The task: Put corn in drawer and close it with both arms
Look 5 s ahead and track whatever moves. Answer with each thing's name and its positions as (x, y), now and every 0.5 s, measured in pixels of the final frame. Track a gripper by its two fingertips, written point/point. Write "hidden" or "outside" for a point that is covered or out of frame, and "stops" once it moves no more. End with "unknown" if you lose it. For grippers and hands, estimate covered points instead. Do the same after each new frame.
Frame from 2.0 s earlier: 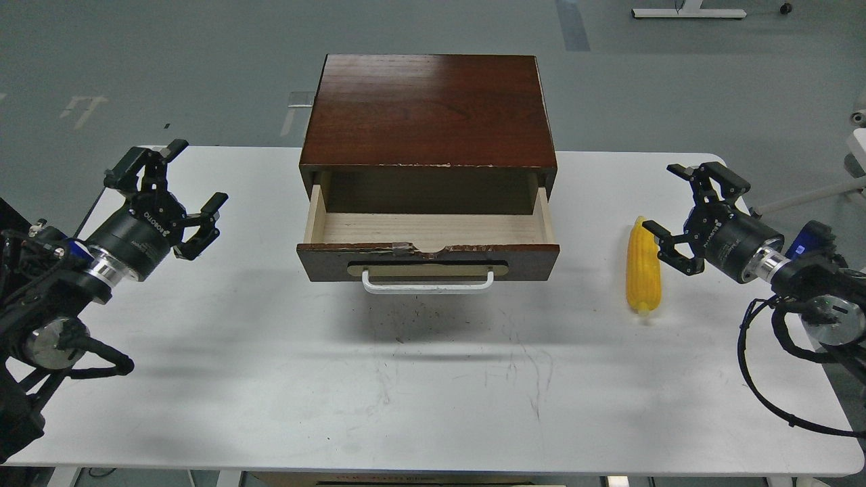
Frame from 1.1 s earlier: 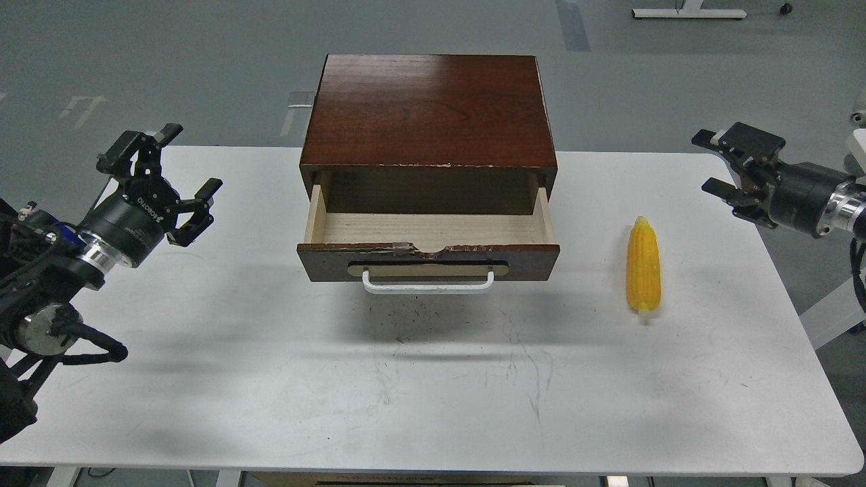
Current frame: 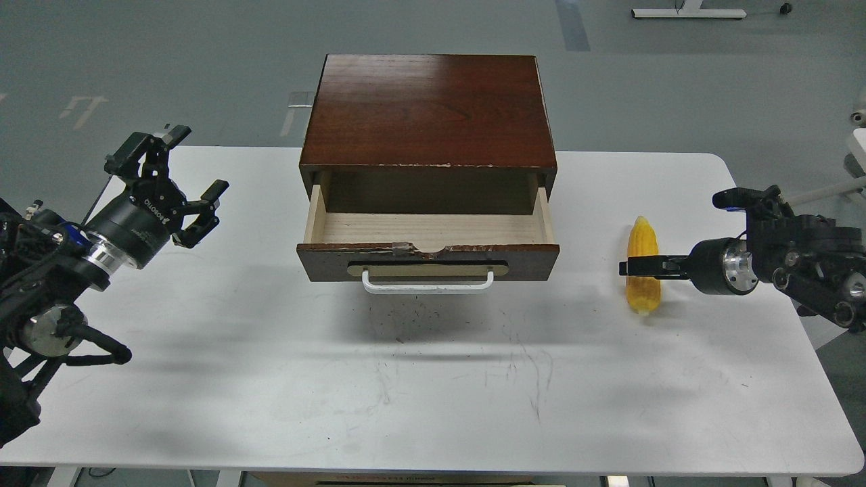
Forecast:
yellow corn cob: (643, 266) (641, 266) (644, 246) (543, 104) (445, 103) (435, 167) (430, 208) (441, 226) (450, 226) stops
robot's left gripper: (178, 124)/(217, 173) (177, 125)/(216, 174) (175, 125)/(215, 174) (175, 121)/(214, 171) (161, 116)/(201, 167) (161, 116)/(201, 167) (162, 119)/(201, 170) (154, 114)/(195, 165) (135, 98)/(180, 150) (163, 108)/(204, 158) (176, 106)/(210, 154)
robot's right gripper: (623, 269)/(666, 274) (621, 279)/(649, 282) (637, 257)/(644, 258) (578, 79)/(587, 77) (446, 138)/(450, 127) (454, 200)/(455, 184) (454, 230)/(458, 187) (437, 225)/(449, 167) (477, 75)/(515, 80) (670, 41)/(654, 96) (673, 124)/(648, 175)

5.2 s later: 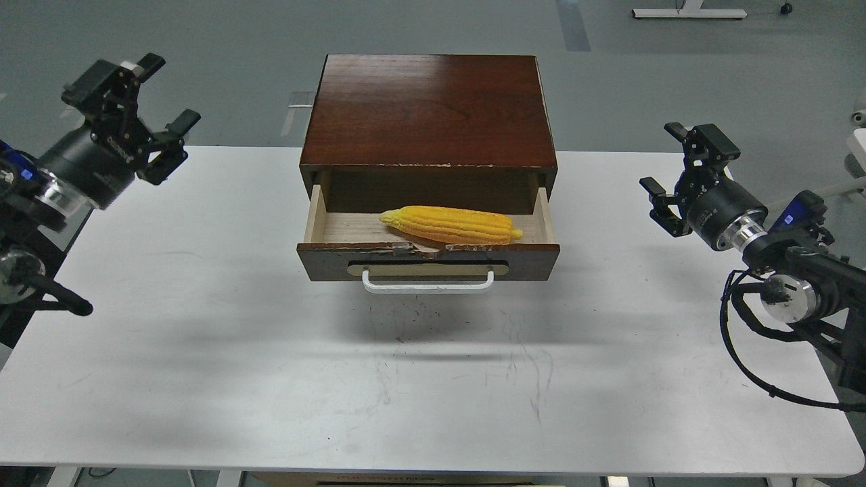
yellow corn cob: (451, 226) (451, 226) (451, 226) (451, 226) (451, 226) (451, 226) (450, 225) (448, 221) (446, 213) (447, 201) (448, 193)
wooden drawer with white handle: (428, 235) (428, 235) (428, 235) (428, 235) (428, 235) (428, 235) (427, 235) (426, 230) (424, 221) (426, 209) (428, 201)
robot's left gripper: (150, 44)/(185, 91) (324, 16)/(324, 16) (449, 246)/(449, 246) (418, 336)/(418, 336) (413, 321)/(413, 321) (419, 311)/(419, 311) (422, 298)/(422, 298) (419, 285)/(419, 285) (413, 274)/(413, 274) (398, 258)/(398, 258) (406, 245)/(406, 245)
robot's right gripper: (670, 127)/(645, 177) (667, 131)/(643, 181) (668, 134)/(645, 184) (669, 135)/(646, 185) (669, 138)/(646, 188) (668, 141)/(646, 190) (668, 144)/(646, 194) (668, 148)/(646, 197) (667, 150)/(645, 199) (668, 154)/(646, 203) (667, 159)/(646, 208)

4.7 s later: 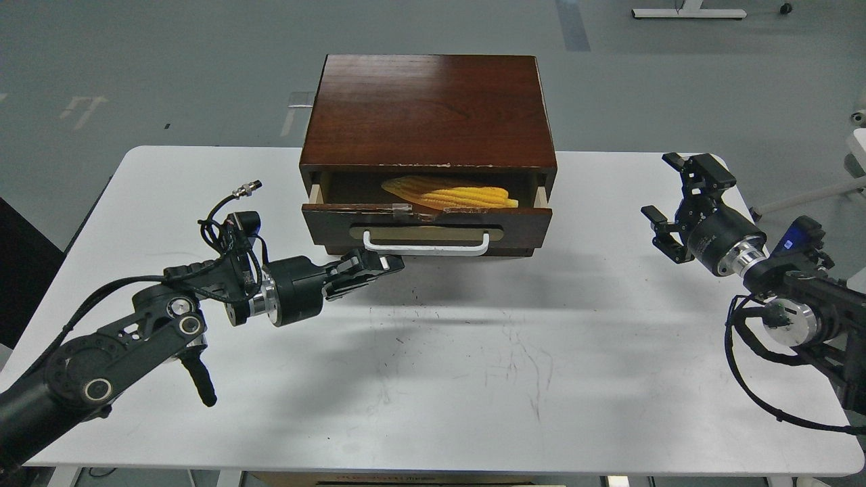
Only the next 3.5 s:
yellow corn cob: (448, 195) (448, 191) (447, 185) (447, 174) hidden hidden hidden hidden
wooden drawer with white handle: (428, 203) (428, 199) (426, 193) (427, 180) (428, 173) stops
robot's left gripper: (401, 254)/(401, 254) (408, 251)/(408, 251) (401, 241)/(401, 241) (397, 220)/(397, 220) (388, 208)/(388, 208) (392, 220)/(392, 220) (301, 100)/(317, 155) (198, 146)/(232, 198)

